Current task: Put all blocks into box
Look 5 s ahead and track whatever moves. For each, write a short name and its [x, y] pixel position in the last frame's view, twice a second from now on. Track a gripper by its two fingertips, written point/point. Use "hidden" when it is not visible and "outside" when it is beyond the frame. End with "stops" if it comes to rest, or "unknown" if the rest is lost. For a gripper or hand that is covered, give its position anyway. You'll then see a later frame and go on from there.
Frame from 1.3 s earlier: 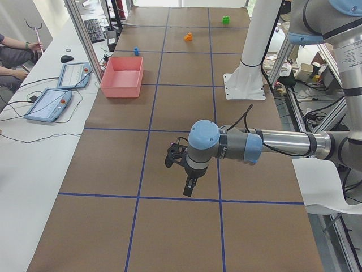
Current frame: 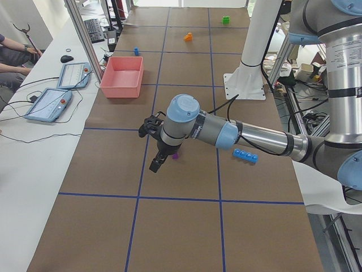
orange block: [188, 37] [188, 37] [188, 37] [188, 37] [188, 38] [186, 38] [173, 38] [161, 38] [148, 42] [136, 52] [127, 61]
robot's right gripper: outside [181, 5]/[177, 1] [185, 21]/[182, 17] [188, 32]/[186, 28] [189, 38]/[187, 32] [189, 39]/[188, 36] [187, 37]/[186, 35] [168, 34]/[168, 33] [147, 42]/[147, 40] [131, 52]/[132, 50] [129, 62]/[130, 59]

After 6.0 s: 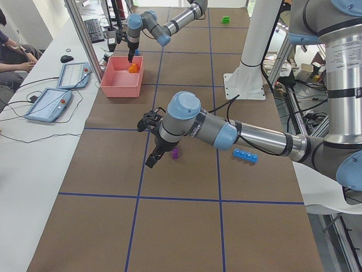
purple block: [174, 151] [174, 151] [174, 151] [174, 151] [174, 151] [174, 151] [175, 151] [175, 151] [173, 140] [168, 125] [151, 97]
robot's left gripper: [150, 165]/[163, 150] [149, 159]/[163, 145] [159, 151]/[173, 139] [167, 150]/[182, 142] [167, 153]/[181, 146] [165, 156]/[179, 150] [166, 155]/[180, 149] [170, 155]/[180, 150] [173, 153]/[178, 150] [171, 127]/[174, 123] [156, 87]/[157, 82]
robot's right gripper: [131, 62]/[134, 53] [137, 46]/[139, 37] [155, 27]/[155, 20] [168, 16]/[167, 10] [170, 15]/[168, 8] [170, 15]/[168, 8] [169, 15]/[168, 9] [169, 15]/[168, 9] [169, 15]/[167, 9] [169, 15]/[167, 9] [166, 17]/[165, 11]

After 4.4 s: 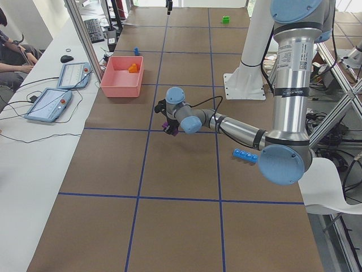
purple block: [170, 129] [153, 101] [136, 74] [131, 72] [132, 80] stops
small blue block: [136, 52] [136, 52] [136, 52] [136, 52] [136, 52] [136, 52] [136, 52] [136, 52] [136, 52] [133, 50] [128, 48]
robot's left gripper: [172, 132]/[175, 129] [158, 92]/[160, 87] [141, 72]/[141, 67] [132, 75]/[132, 71] [135, 76]/[135, 68] [143, 77]/[146, 66] [146, 92]/[152, 81] [147, 96]/[154, 84] [147, 96]/[154, 85] [148, 97]/[154, 86] [147, 103]/[154, 92]
robot's right gripper: [169, 15]/[167, 9] [167, 17]/[165, 10] [159, 23]/[158, 16] [151, 32]/[150, 26] [147, 39]/[146, 33] [142, 42]/[142, 36] [137, 48]/[138, 42] [136, 53]/[137, 46] [137, 55]/[138, 51] [133, 50]/[134, 48] [126, 41]/[127, 39]

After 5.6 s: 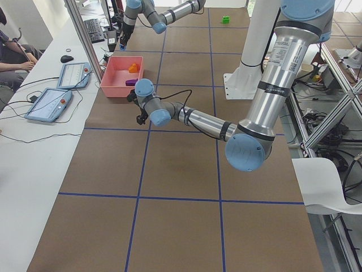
small blue block: [122, 46] [125, 57] [129, 68] [131, 78] stops
robot's left gripper: [144, 122]/[155, 112] [147, 129]/[159, 119] [156, 133]/[167, 121] [172, 142]/[184, 131] [198, 148]/[208, 137] [220, 153]/[228, 141] [233, 157]/[239, 146] [236, 156]/[240, 149] stops
robot's right gripper: [123, 48]/[125, 46] [127, 60]/[129, 58] [126, 61]/[131, 55] [134, 49]/[138, 42] [148, 33]/[151, 26] [160, 19]/[161, 13] [167, 12]/[168, 6] stops

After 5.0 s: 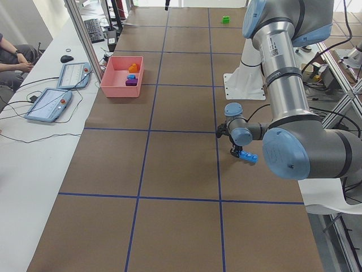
long blue block: [245, 155] [245, 156] [238, 144] [216, 122] [187, 98] [158, 73] [141, 68] [126, 65] hidden hidden hidden
robot's left gripper: [237, 157]/[240, 151] [237, 156]/[240, 152] [233, 145]/[235, 141] [208, 117]/[210, 113] [184, 89]/[186, 85] [152, 70]/[154, 66] [132, 64]/[133, 60] [119, 64]/[120, 61] [120, 68]/[122, 62] [129, 72]/[133, 61] [145, 89]/[151, 78]
robot's right gripper: [167, 11]/[167, 5] [167, 11]/[167, 5] [167, 11]/[167, 5] [168, 11]/[167, 4] [168, 9]/[168, 3] [173, 6]/outside [178, 4]/outside [185, 6]/[183, 0] [192, 10]/[190, 4] [202, 10]/[200, 5] [212, 13]/[210, 8]

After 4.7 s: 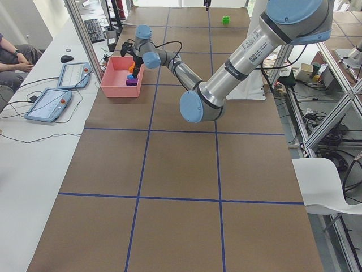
green block: [226, 20] [226, 20] [226, 20] [226, 20] [226, 20] [226, 20] [226, 20] [226, 20] [226, 20] [223, 19] [218, 17]
robot's left gripper: [135, 78]/[140, 67] [149, 98]/[157, 88] [150, 106]/[160, 95] [151, 102]/[160, 92] [151, 97]/[162, 86] [151, 93]/[161, 83] stops
robot's right gripper: [207, 11]/[205, 7] [216, 13]/[213, 8] [220, 14]/[218, 9] [224, 14]/[221, 10] [219, 18]/[217, 14] [221, 21]/[219, 16] [224, 22]/[221, 17] [225, 22]/[222, 19] [225, 22]/[223, 19] [226, 22]/[224, 20] [223, 19]/[222, 18]

